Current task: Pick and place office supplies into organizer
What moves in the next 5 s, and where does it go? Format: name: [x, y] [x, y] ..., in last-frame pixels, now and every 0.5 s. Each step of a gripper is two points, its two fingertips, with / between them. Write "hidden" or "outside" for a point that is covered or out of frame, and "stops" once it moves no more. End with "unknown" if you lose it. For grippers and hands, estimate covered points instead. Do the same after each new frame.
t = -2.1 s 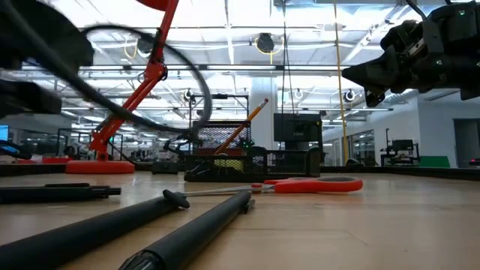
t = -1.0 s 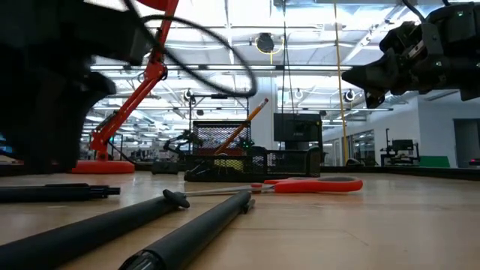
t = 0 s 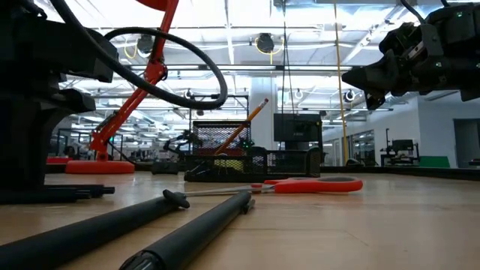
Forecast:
black pen: [54, 191] [146, 125] [183, 110] [215, 98] [242, 92] [239, 122] [237, 124] [236, 128] [234, 133] stops
robot's left gripper: [17, 221]/[14, 222] [154, 134]/[153, 135] [224, 59]/[224, 59] [239, 51]/[239, 50] [247, 96]/[247, 95] [243, 120]/[243, 120] [242, 123]/[241, 123] [241, 124]/[241, 123] [242, 115]/[241, 114] [180, 69]/[178, 68] [98, 114]/[89, 111]
robot's right gripper: [342, 78]/[341, 78] [342, 79]/[342, 79] [342, 80]/[342, 81] [342, 79]/[341, 80] [341, 85]/[341, 85] stops

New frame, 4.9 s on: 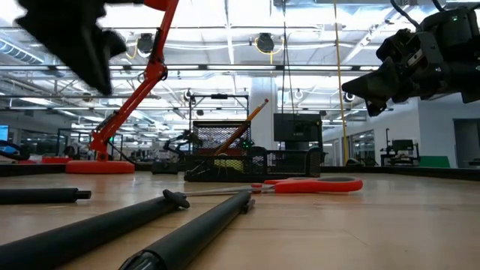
black pen: [34, 196] [34, 196] [34, 196] [51, 183] [128, 128] [206, 58] [223, 75] [239, 93] [235, 133] stops
robot's left gripper: [110, 97]/[101, 94] [59, 161]/[12, 155] [61, 223]/[6, 247] [40, 235]/[36, 236] [167, 115]/[165, 116] [229, 29]/[229, 29] [240, 27]/[240, 26] [250, 69]/[250, 69] [251, 114]/[251, 113] [250, 114]/[250, 114] [246, 95]/[246, 93]

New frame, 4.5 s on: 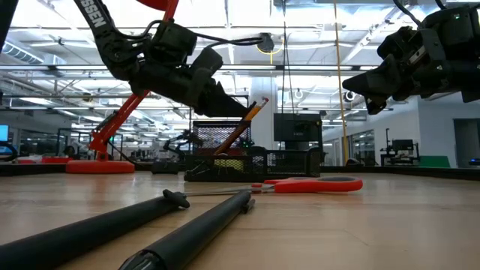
red-handled scissors: [279, 187] [279, 187] [279, 187] [279, 187] [279, 187] [277, 187] [273, 187] [269, 187] [271, 187] [276, 187] [279, 187]
robot's left gripper: [250, 114]/[250, 114] [246, 95]/[246, 93] [200, 9]/outside [174, 48]/[164, 40] [187, 101]/[180, 101] [199, 107]/[195, 108] [195, 112]/[190, 113] stops
robot's right gripper: [343, 85]/[343, 86] [343, 86]/[343, 86] [343, 87]/[343, 88] [346, 86]/[346, 86] [363, 88]/[363, 89] [359, 102]/[346, 112] [333, 145]/[318, 150] [344, 198]/[331, 197] [342, 209]/[340, 209] [330, 178]/[330, 178] [337, 177]/[335, 177]

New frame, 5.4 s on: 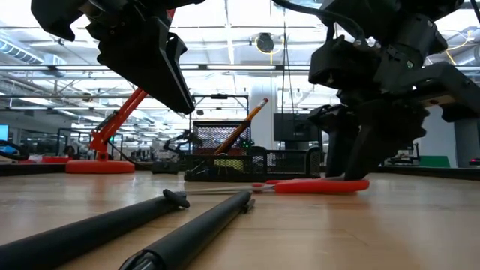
red-handled scissors: [281, 187] [231, 187] [267, 186] [275, 187] [282, 188] [287, 181] [290, 165] [288, 143] [282, 116] [275, 89] [260, 82]
robot's left gripper: [192, 113]/[186, 114] [192, 114]/[186, 114] [177, 139]/[170, 141] [180, 139]/[174, 141] [184, 136]/[179, 138] [185, 136]/[179, 138] [185, 136]/[180, 137] [186, 135]/[181, 136] [177, 110]/[168, 110] [104, 75]/[84, 70] [75, 61]/[50, 53]
robot's right gripper: [347, 179]/[331, 178] [353, 238]/[335, 229] [341, 193]/[323, 185] [340, 186]/[320, 175] [357, 206]/[333, 201] [378, 235]/[364, 231] [362, 198]/[353, 196] [335, 144]/[332, 144] [340, 135]/[337, 134] [307, 87]/[305, 85] [282, 70]/[280, 69]

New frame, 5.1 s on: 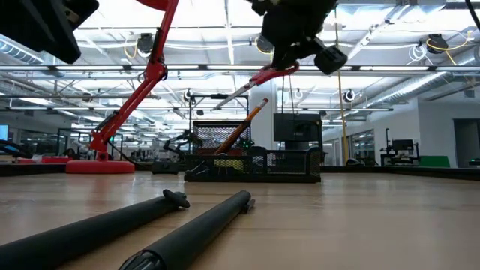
black pen: [233, 134] [233, 134] [233, 134] [230, 134] [224, 134] [224, 133] stops
red-handled scissors: [257, 81] [251, 88] [242, 113] [229, 129] [222, 133] [224, 134] stops
black mesh organizer: [252, 155] [252, 155] [252, 155] [249, 155] [241, 155] stops
orange pencil: [239, 130] [239, 130] [238, 130] [235, 130] [226, 130] [224, 129] [221, 127] [224, 127] stops
robot's left gripper: [74, 59]/[49, 50] [52, 46]/[22, 35] [51, 47]/[22, 38] [50, 73]/[23, 68] [48, 98]/[24, 97] [48, 96]/[23, 95] [50, 96]/[25, 94] [50, 96]/[25, 94] [50, 96]/[25, 94] [52, 94]/[26, 94] [116, 75]/[103, 77]
robot's right gripper: [279, 72]/[278, 70] [263, 77]/[261, 76] [260, 87]/[258, 86] [248, 107]/[246, 106] [246, 109]/[235, 101] [239, 99]/[228, 88] [236, 95]/[225, 83] [240, 96]/[230, 83] [242, 75]/[232, 62] [246, 31]/[236, 12] outside

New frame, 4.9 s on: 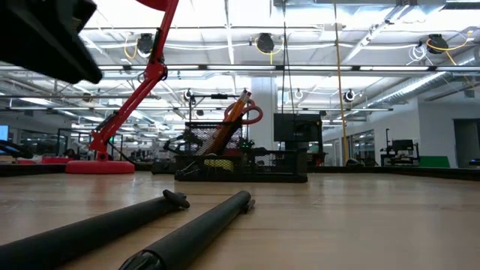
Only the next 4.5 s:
robot's left gripper: [99, 81]/[83, 83] [184, 66]/[179, 68] [237, 70]/[231, 72] [252, 92]/[251, 92] [248, 101]/[248, 100] [244, 105]/[245, 105] [218, 15]/[214, 9] outside [133, 71]/[118, 53] outside
robot's right gripper: outside outside [296, 24]/[296, 24] [320, 34]/[320, 34] [320, 32]/[320, 32] [320, 32]/[320, 32] [321, 39]/[321, 39] [326, 45]/[326, 45] [326, 45]/[326, 45] [340, 35]/[340, 35]

